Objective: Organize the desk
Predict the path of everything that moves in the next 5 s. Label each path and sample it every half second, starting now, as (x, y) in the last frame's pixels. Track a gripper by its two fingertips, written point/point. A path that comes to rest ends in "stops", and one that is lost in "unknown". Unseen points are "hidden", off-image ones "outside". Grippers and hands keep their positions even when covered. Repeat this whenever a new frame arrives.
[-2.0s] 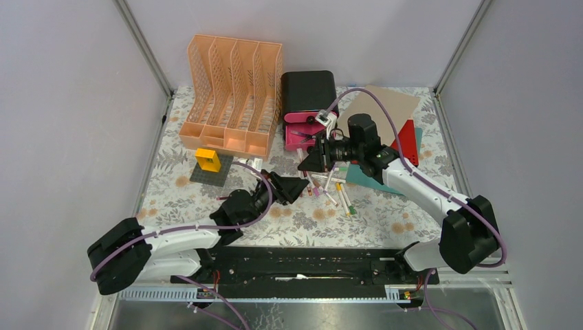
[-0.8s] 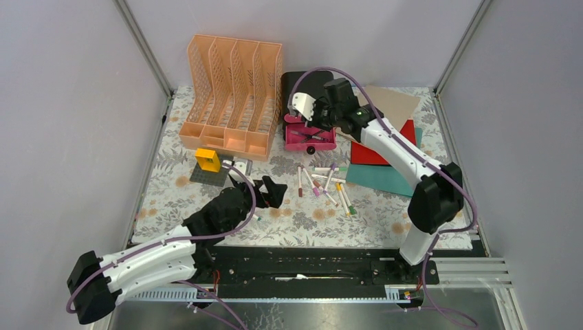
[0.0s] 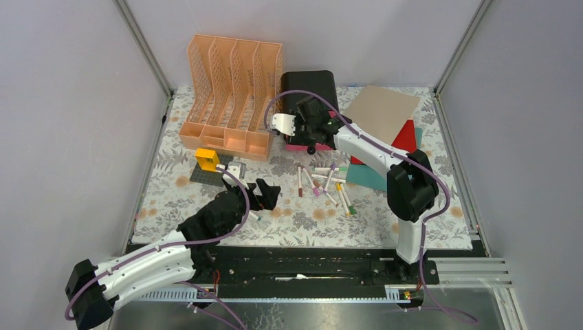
red pen: hidden hidden hidden hidden hidden (230, 196) (230, 196) (231, 195) (239, 195) (248, 189) (266, 176)
robot's left gripper: (256, 184)/(279, 186) (255, 184)/(278, 186) (254, 184)/(277, 185) (248, 187)/(270, 182) (233, 198)/(253, 183) (220, 206)/(235, 188) (223, 203)/(232, 192) (229, 196)/(234, 191) (235, 194)/(236, 192) (243, 192)/(245, 191) (267, 176)/(268, 176)
robot's right gripper: (304, 138)/(306, 121) (301, 143)/(306, 122) (321, 191)/(324, 163) (330, 200)/(334, 172) stops

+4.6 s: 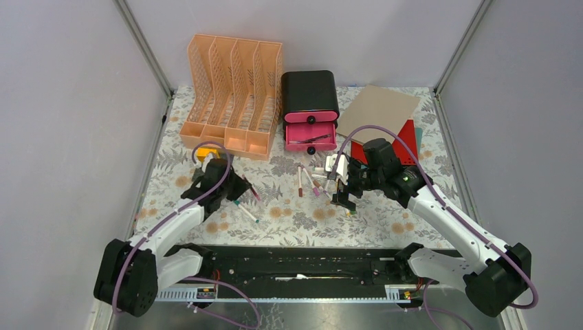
red pen: (251, 187) (272, 171) (294, 151) (305, 139) hidden (309, 139) stops
robot's left gripper: (248, 186)/(250, 184) (273, 171)/(274, 170) (297, 144)/(298, 145) (310, 128)/(311, 130) (312, 125)/(314, 128) (312, 121)/(316, 128) (297, 122)/(312, 137) (274, 142)/(293, 154) (265, 165)/(283, 167) (265, 177)/(282, 177) (250, 164)/(268, 165)
robot's right gripper: (331, 202)/(334, 173) (331, 202)/(334, 173) (332, 201)/(335, 173) (332, 200)/(336, 172) (333, 199)/(338, 172) (334, 200)/(338, 172) (334, 200)/(338, 172) (334, 199)/(338, 172) (334, 199)/(339, 172) (333, 196)/(335, 169) (325, 170)/(323, 158)

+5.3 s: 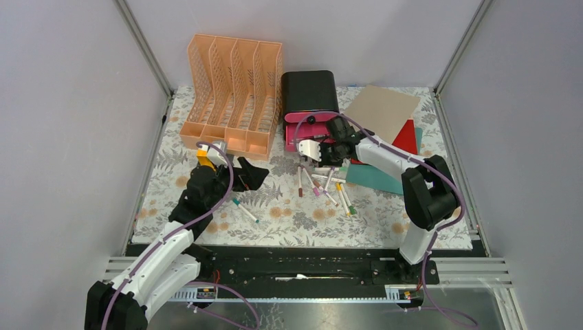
robot's left gripper: (248, 170)/(267, 169) (248, 170)/(268, 170) (250, 170)/(269, 170) (252, 170)/(270, 170) (249, 170)/(268, 170) (251, 172)/(268, 172) (261, 170)/(276, 171) (281, 172)/(295, 172) (300, 164)/(317, 161) (302, 155)/(318, 149) (301, 149)/(309, 145)
robot's right gripper: (324, 162)/(324, 162) (318, 145)/(319, 140) (315, 130)/(318, 123) (313, 134)/(317, 125) (315, 144)/(315, 144) (316, 132)/(317, 131) (318, 142)/(321, 132) (323, 166)/(332, 142) (342, 176)/(355, 151) stops

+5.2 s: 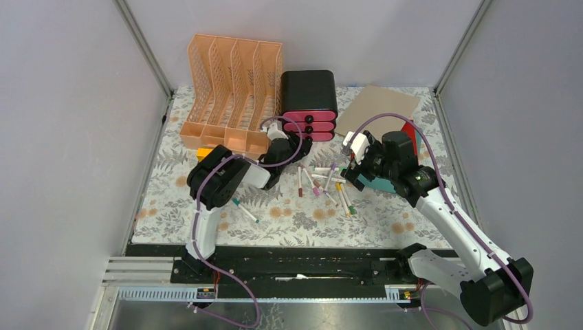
robot's left gripper: (302, 146)/(310, 142) (305, 141)/(311, 137) (306, 140)/(311, 137) (306, 161)/(311, 158) (300, 154)/(313, 149) (276, 154)/(296, 154) (241, 171)/(262, 168) (247, 189)/(267, 184) (242, 204)/(263, 191) (238, 213)/(254, 203) (244, 210)/(250, 206)

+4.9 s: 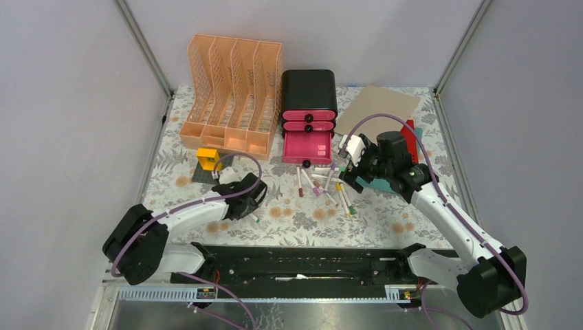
white marker with teal cap: (246, 210) (254, 206) (266, 203) (295, 165) (305, 143) (304, 143) (307, 151) stops
robot's left gripper: (243, 210)/(250, 206) (250, 204)/(252, 203) (263, 201)/(266, 201) (297, 162)/(299, 163) (306, 142)/(308, 143) (304, 141)/(305, 142) (300, 134)/(307, 140) (270, 149)/(288, 153) (269, 159)/(284, 161) (260, 167)/(276, 170) (257, 169)/(273, 172)
robot's right gripper: (344, 179)/(355, 155) (343, 179)/(355, 154) (344, 179)/(355, 154) (344, 179)/(356, 154) (344, 178)/(357, 153) (344, 178)/(356, 153) (344, 178)/(356, 153) (344, 178)/(356, 154) (340, 190)/(350, 169) (343, 199)/(354, 181) (347, 197)/(351, 191)

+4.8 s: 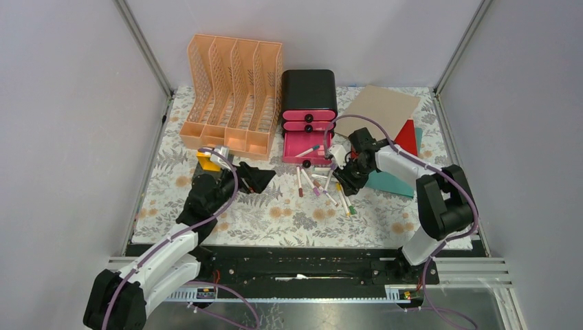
white marker with green cap: (347, 200) (347, 200) (348, 199) (350, 197) (352, 192) (353, 188) (354, 184) hidden hidden hidden hidden
robot's left gripper: (258, 168)/(274, 170) (257, 170)/(273, 172) (258, 171)/(274, 173) (258, 171)/(274, 173) (258, 171)/(274, 172) (257, 172)/(272, 173) (250, 173)/(267, 174) (253, 176)/(269, 179) (253, 179)/(269, 182) (260, 183)/(272, 187) (276, 196)/(288, 199)
robot's right gripper: (346, 195)/(351, 188) (347, 198)/(351, 193) (348, 197)/(351, 193) (348, 198)/(353, 192) (353, 194)/(354, 192) (352, 193)/(354, 191) (350, 179)/(352, 177) (325, 138)/(326, 135) (310, 143)/(310, 140) (306, 151)/(309, 133) (317, 180)/(322, 155)

